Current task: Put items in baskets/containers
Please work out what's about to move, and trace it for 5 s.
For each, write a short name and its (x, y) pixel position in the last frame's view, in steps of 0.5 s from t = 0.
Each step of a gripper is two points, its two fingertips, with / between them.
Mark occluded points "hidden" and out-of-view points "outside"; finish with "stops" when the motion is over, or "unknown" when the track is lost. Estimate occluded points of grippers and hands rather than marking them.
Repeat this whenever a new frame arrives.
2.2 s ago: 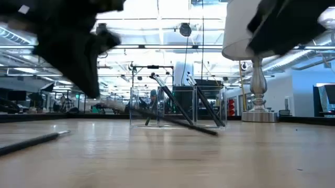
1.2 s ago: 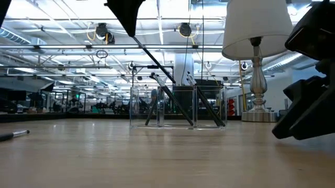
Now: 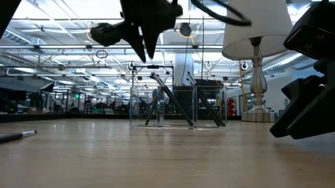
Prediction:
black-handled makeup brush: (12, 137) (7, 137) (9, 137) (10, 141) (43, 144) (89, 142) (122, 141) (143, 138) (161, 134) (173, 132) (173, 132)
robot's left gripper: (147, 59)/(140, 61) (59, 19)/(46, 16) outside outside outside (105, 81)/(105, 81) (119, 117)/(118, 117) (151, 121)/(150, 121) (134, 138)/(133, 138) (134, 129)/(133, 130) (133, 111)/(132, 112)
robot's right gripper: (278, 133)/(267, 135) (281, 131)/(268, 133) (277, 128)/(264, 130) (276, 129)/(264, 131) (280, 130)/(267, 132) (279, 129)/(267, 131) (293, 129)/(276, 133) (277, 128)/(264, 131) (278, 128)/(265, 132) (277, 126)/(264, 131) (262, 126)/(252, 129)

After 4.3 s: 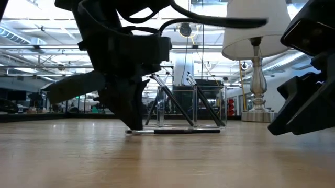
black-handled makeup brush: (173, 132) (173, 132) (173, 132) (173, 132) (173, 132) (173, 132) (173, 132) (173, 132) (165, 129) (129, 113) (143, 86)
robot's left gripper: (132, 133)/(131, 133) (135, 124)/(134, 125) (138, 96)/(133, 97) (134, 103)/(129, 101) (128, 118)/(124, 118) (126, 136)/(121, 138) (133, 135)/(129, 137) (137, 134)/(134, 136) (129, 137)/(129, 137) (117, 97)/(117, 97) (142, 25)/(142, 25)
robot's right gripper: (278, 128)/(265, 132) (268, 124)/(257, 128) (263, 126)/(253, 129) (269, 131)/(258, 134) stops

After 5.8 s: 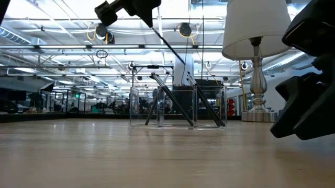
black-handled makeup brush: (167, 44) (165, 73) (171, 88) (171, 92) (171, 96) (171, 100) stops
robot's left gripper: (150, 27)/(150, 27) (153, 51)/(153, 51) (161, 66)/(161, 67) (168, 35)/(158, 44) outside (104, 8)/(104, 8) (86, 25)/(86, 25) (73, 25)/(73, 25) (73, 36)/(73, 36) (77, 39)/(75, 38) (77, 38)/(75, 37)
robot's right gripper: (282, 133)/(267, 134) (281, 132)/(266, 133) (281, 130)/(265, 132) (280, 128)/(265, 130) (276, 55)/(274, 55) (245, 34)/(245, 34) (259, 29)/(259, 29) (261, 42)/(261, 42) (267, 37)/(267, 37) (268, 32)/(268, 32) (268, 32)/(268, 32)

